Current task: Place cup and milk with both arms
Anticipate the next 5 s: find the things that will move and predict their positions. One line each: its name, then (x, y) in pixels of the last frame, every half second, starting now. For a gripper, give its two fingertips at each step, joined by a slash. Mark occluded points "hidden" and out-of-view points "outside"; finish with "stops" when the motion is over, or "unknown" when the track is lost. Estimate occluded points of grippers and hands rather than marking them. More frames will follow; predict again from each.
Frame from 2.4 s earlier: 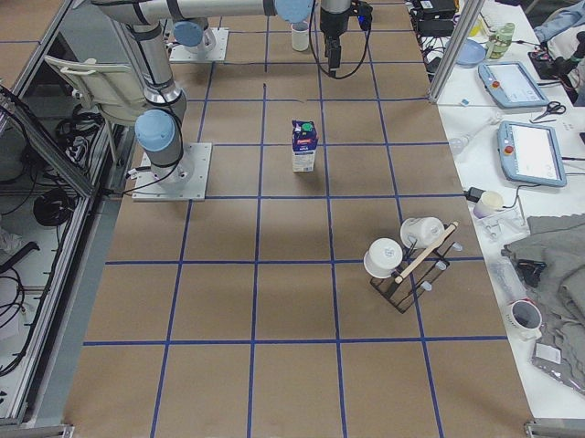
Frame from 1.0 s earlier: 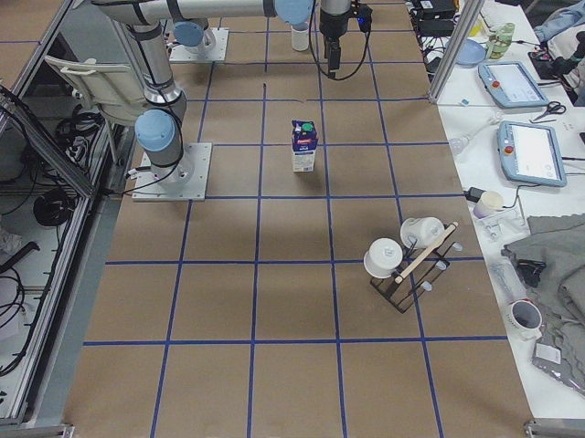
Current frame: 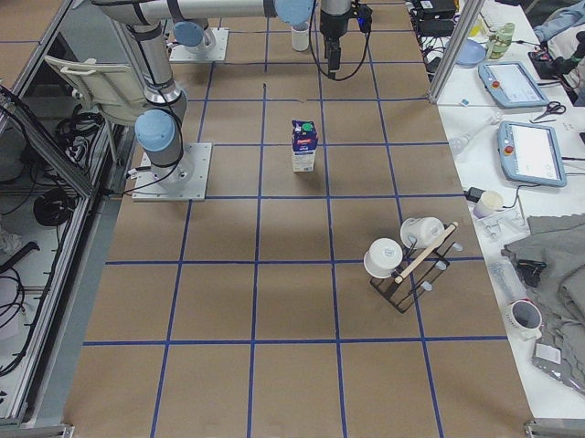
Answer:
white cup: (300, 38) (300, 38) (300, 38) (300, 38) (300, 38) (300, 38) (300, 38) (300, 38) (302, 37) (308, 34) (314, 32)
robot's left gripper: outside outside outside outside outside outside (293, 3)/(300, 13) (291, 14)/(299, 23) (291, 20)/(299, 29) (293, 25)/(301, 33) (300, 30)/(301, 31)

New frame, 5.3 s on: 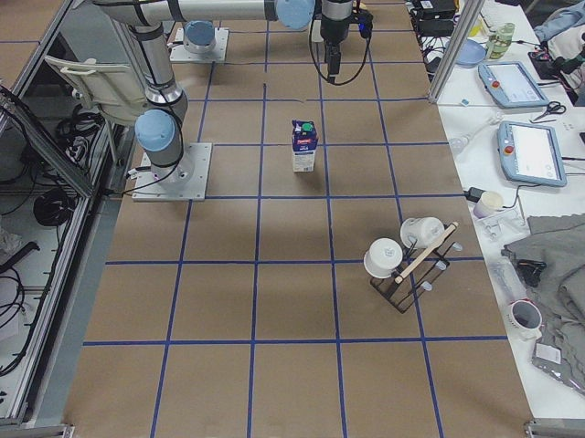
white cup: (318, 30) hidden hidden hidden (335, 87) (335, 88) (334, 92) (333, 94) hidden hidden hidden
blue and white milk carton: (304, 146) (304, 146) (304, 146) (304, 146) (304, 146) (308, 144) (314, 142) (320, 135) (327, 120) (333, 105) (336, 98)
robot's left gripper: (309, 23)/(309, 24) (330, 18)/(330, 18) (335, 36)/(336, 36) (333, 63)/(334, 64) (329, 76)/(330, 77) (328, 80)/(329, 81) (330, 59)/(342, 67) (340, 15)/(349, 25) outside outside outside
robot's right gripper: (328, 64)/(331, 82) (328, 68)/(330, 87) (326, 79)/(329, 97) (315, 104)/(319, 124) (302, 117)/(306, 136) (296, 127)/(299, 141) (300, 128)/(302, 135) (320, 114)/(321, 121) (336, 89)/(337, 96) (332, 80)/(333, 86) (331, 81)/(331, 87)

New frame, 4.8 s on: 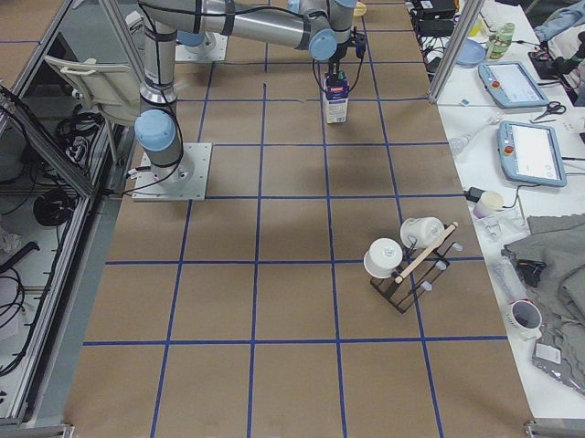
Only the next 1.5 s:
robot's right gripper: (331, 80)/(331, 86) (331, 79)/(331, 88) (339, 64)/(340, 80) (331, 54)/(329, 72)

